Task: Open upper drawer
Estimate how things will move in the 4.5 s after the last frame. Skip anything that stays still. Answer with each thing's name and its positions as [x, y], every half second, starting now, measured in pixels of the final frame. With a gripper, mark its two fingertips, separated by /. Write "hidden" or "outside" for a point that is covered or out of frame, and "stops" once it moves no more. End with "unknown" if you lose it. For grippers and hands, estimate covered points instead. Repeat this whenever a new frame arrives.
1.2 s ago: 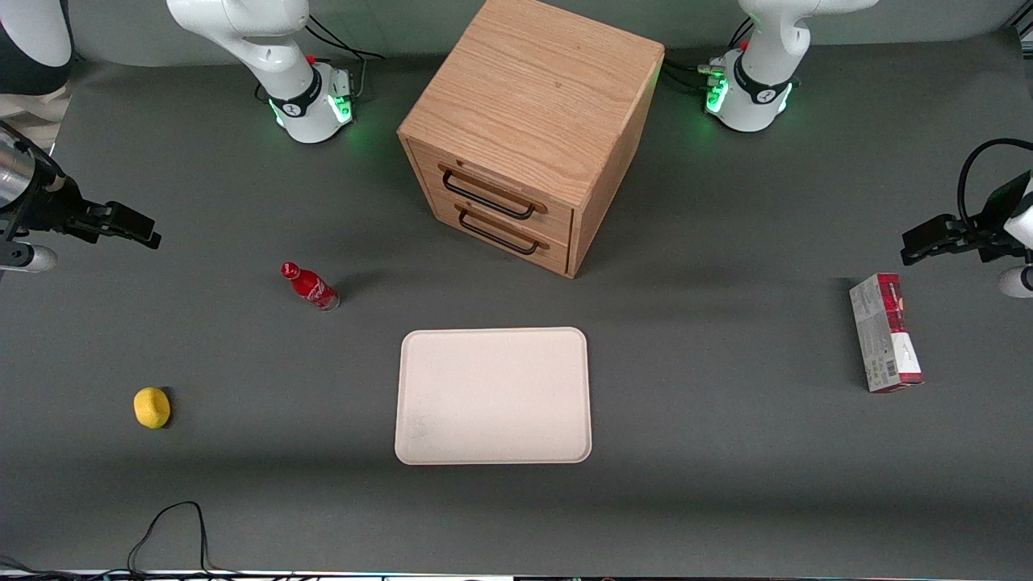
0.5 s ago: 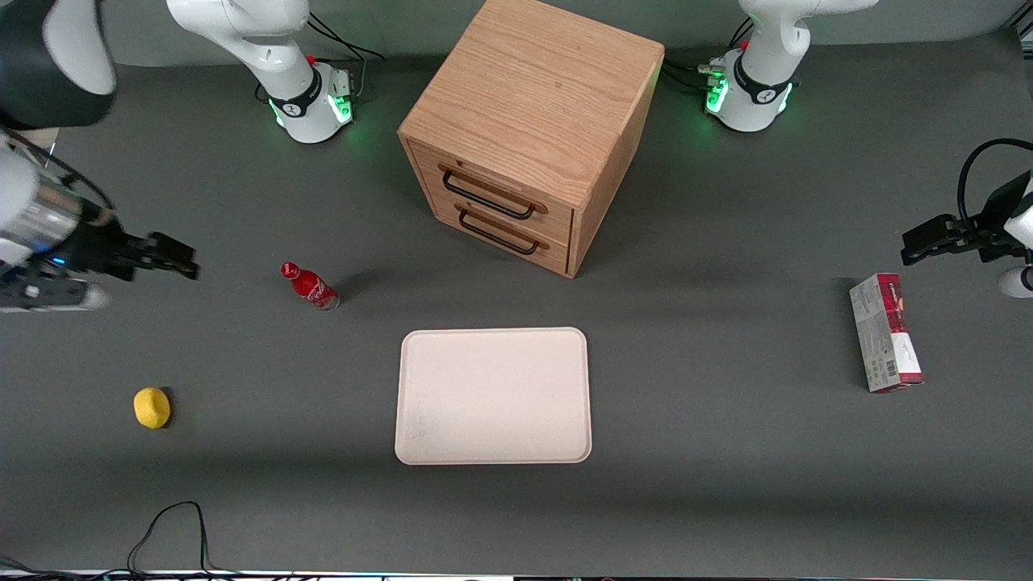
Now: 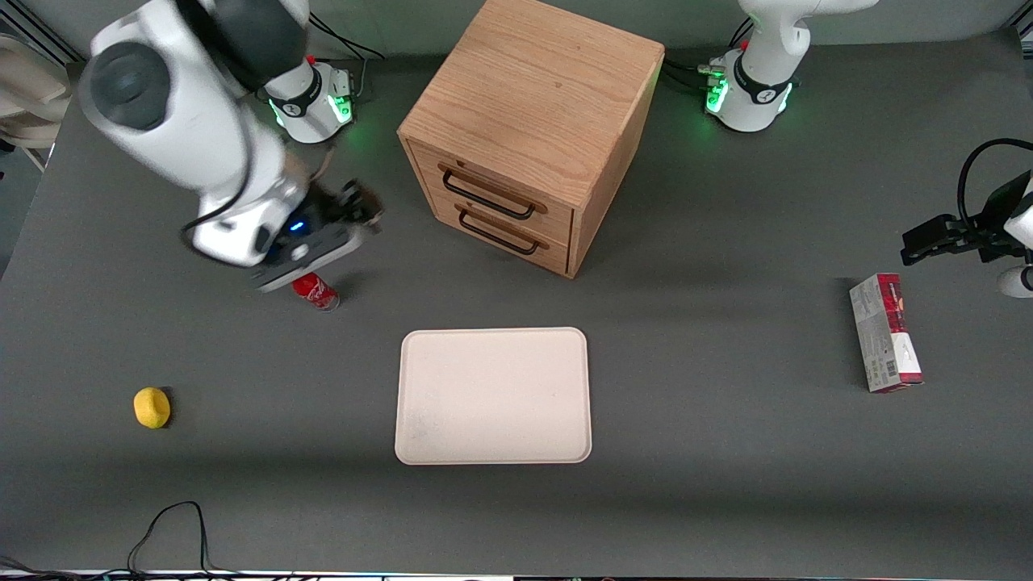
wooden upper drawer with black handle: [520, 139] [520, 139] [520, 139] [520, 139] [518, 141] [516, 145] [489, 194] [469, 231] [464, 239] [460, 245]
gripper: [321, 255]/[375, 227] [428, 202]/[466, 158] [453, 223]/[478, 175] [466, 234]/[486, 187] [464, 241]/[483, 195] [462, 254]/[481, 208] [421, 306]/[445, 261] [391, 342]/[418, 298] [364, 348]/[394, 303] [252, 344]/[297, 300]

